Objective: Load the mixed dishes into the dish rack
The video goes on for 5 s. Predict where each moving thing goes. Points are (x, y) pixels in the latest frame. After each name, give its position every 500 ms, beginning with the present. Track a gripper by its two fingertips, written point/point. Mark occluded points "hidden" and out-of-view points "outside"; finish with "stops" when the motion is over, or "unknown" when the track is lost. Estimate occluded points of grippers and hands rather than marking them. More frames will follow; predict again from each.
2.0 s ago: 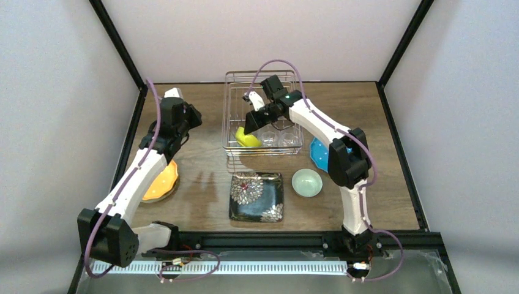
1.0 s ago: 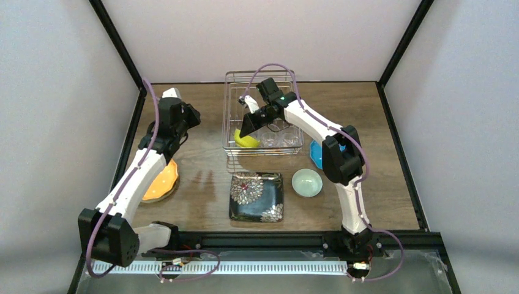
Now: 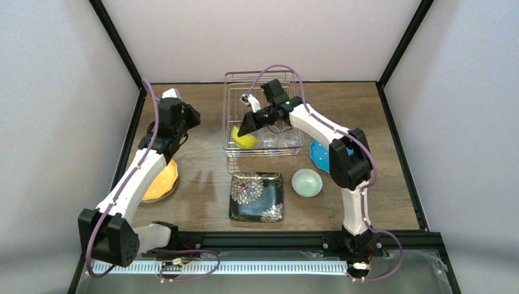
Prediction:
yellow-green bowl: (245, 136) (246, 134) (242, 124) (239, 122) (235, 120) stops
left gripper: (199, 115)/(200, 122) (199, 114)/(199, 121) (199, 113)/(199, 120) (200, 112)/(200, 119) (202, 111)/(202, 118) (203, 111)/(203, 118) (204, 110)/(203, 117) stops
right gripper: (238, 136)/(240, 133) (239, 132)/(241, 129) (238, 121)/(240, 119) (238, 117)/(239, 114) (237, 114)/(239, 111) (236, 110)/(238, 108) stops

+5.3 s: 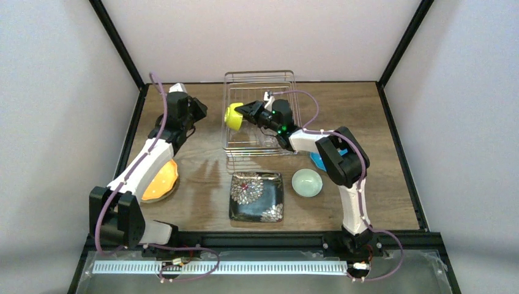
yellow-green bowl: (234, 117) (238, 119) (239, 119) (239, 119) (239, 119) (239, 119) (241, 115) (242, 106) (253, 82) (277, 88) (290, 102)
wire dish rack: (262, 115) (262, 115) (263, 116) (266, 117) (270, 118) (271, 119) stops
clear glass: (269, 137) (269, 137) (270, 139) (273, 140) (276, 142) (278, 142) stops
left gripper: (207, 107)/(205, 115) (207, 109)/(205, 116) (207, 109)/(205, 116) (206, 110)/(204, 117) (205, 110)/(204, 118) (205, 111)/(203, 119) (204, 113)/(202, 120) (202, 115)/(202, 122) (200, 116)/(200, 124) (200, 120)/(199, 128) (201, 124)/(199, 132)
right gripper: (234, 110)/(236, 107) (236, 113)/(238, 110) (238, 115)/(239, 111) (236, 114)/(237, 111) (234, 113)/(235, 111) (234, 113)/(235, 110) (235, 109)/(237, 107) (237, 101)/(238, 98) (244, 80)/(246, 77) (264, 89)/(266, 86) (276, 103)/(279, 102)

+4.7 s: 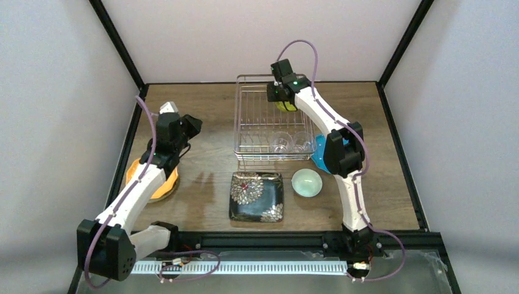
left gripper: (201, 122)/(200, 130) (201, 126)/(199, 134) (202, 128)/(200, 136) (202, 131)/(200, 139) (202, 133)/(199, 141) stops
right gripper: (273, 101)/(277, 99) (277, 105)/(281, 103) (276, 106)/(281, 104) (275, 107)/(281, 105) (274, 100)/(281, 99) (278, 96)/(286, 95) (286, 119)/(294, 118) (284, 161)/(292, 161) (287, 185)/(295, 184) (290, 192)/(298, 190) (291, 194)/(297, 192)

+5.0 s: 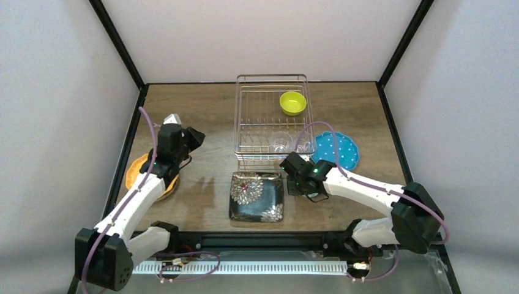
pale green bowl: (308, 184) (311, 187) (314, 189) (316, 192) (311, 184) (302, 171) (292, 157) (283, 143) (274, 130) (264, 116) (255, 102)
left gripper: (204, 136)/(201, 143) (204, 135)/(201, 142) (204, 134)/(201, 141) (204, 133)/(201, 141) (205, 131)/(202, 139) (206, 129)/(203, 136) (208, 126)/(204, 133) (209, 123)/(206, 130) (210, 120)/(207, 127) (211, 117)/(208, 124) (213, 115)/(209, 121)
right gripper: (291, 194)/(297, 192) (293, 193)/(296, 192) (295, 192)/(298, 192) (297, 194)/(301, 193) (294, 185)/(298, 184) (288, 170)/(291, 169) (281, 155)/(284, 154) (274, 141)/(277, 139) (268, 126)/(270, 124) (261, 111)/(263, 109) (255, 96)/(256, 94)

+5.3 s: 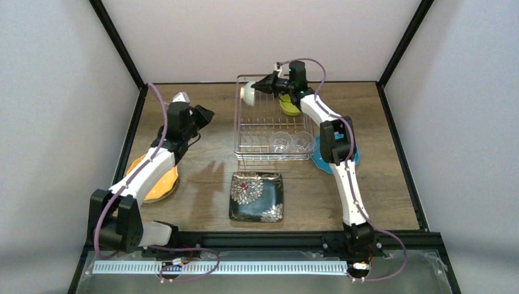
left gripper: (213, 113)/(210, 119) (214, 113)/(211, 119) (216, 111)/(212, 117) (217, 109)/(214, 115) (218, 107)/(215, 113) stops
right gripper: (251, 87)/(252, 84) (250, 91)/(252, 88) (250, 93)/(252, 91) (250, 96)/(252, 94) (249, 99)/(252, 97) (249, 102)/(252, 100) (248, 102)/(253, 102) (243, 106)/(249, 108) (242, 108)/(248, 109) stops

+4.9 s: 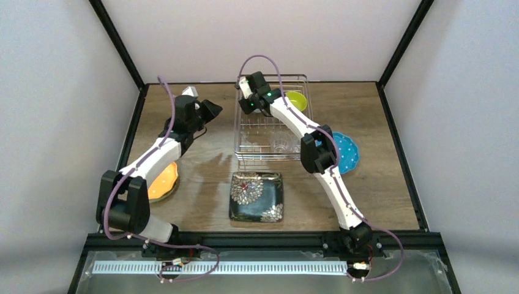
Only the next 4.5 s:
right gripper: (242, 111)/(248, 114) (244, 110)/(249, 111) (245, 108)/(250, 109) (247, 106)/(251, 107) (248, 104)/(252, 104) (249, 103)/(253, 102) (251, 101)/(254, 100) (252, 99)/(255, 97) (254, 97)/(256, 95) (255, 96)/(257, 93)

